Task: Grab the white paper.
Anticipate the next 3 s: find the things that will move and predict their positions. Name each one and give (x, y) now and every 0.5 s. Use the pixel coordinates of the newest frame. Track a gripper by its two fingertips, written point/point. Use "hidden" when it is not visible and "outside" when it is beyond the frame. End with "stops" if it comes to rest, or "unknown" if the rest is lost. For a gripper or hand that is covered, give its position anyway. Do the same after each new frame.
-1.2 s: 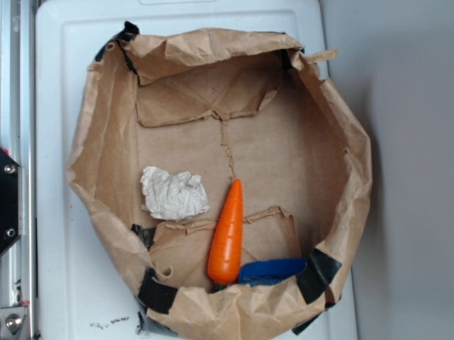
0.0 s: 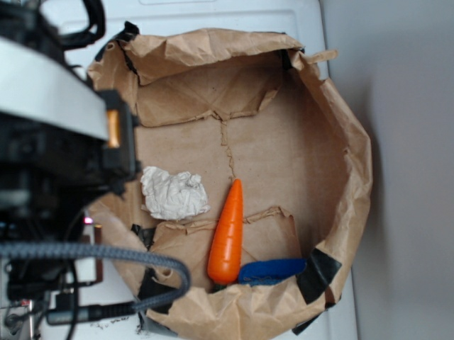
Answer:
black robot gripper: (46, 174)/(117, 174) (87, 151)/(151, 145) (128, 127)/(186, 117) (143, 163)/(201, 163) (153, 186)/(209, 190) (152, 186)/(206, 189) (145, 183)/(196, 184)

